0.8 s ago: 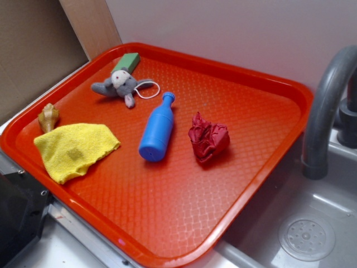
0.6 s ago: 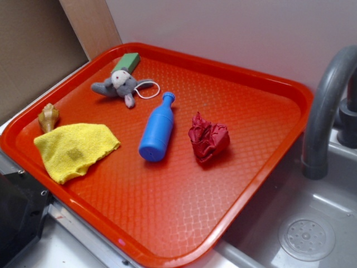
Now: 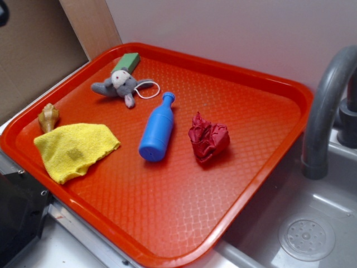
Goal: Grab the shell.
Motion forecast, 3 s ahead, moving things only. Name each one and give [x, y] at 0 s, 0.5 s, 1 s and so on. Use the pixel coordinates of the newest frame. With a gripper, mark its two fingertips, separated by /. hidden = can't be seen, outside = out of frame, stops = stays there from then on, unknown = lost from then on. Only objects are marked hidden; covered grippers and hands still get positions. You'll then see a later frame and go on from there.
brown spiral seashell: [49, 118] [49, 118] [49, 118] [49, 118] [55, 97] [64, 70] [73, 44]
robot's right gripper: outside/[1, 17] outside/[34, 44] [15, 81]/[52, 80] [28, 116]/[63, 116] [49, 122]/[73, 122] [54, 73]/[76, 84] [79, 26]/[101, 38]

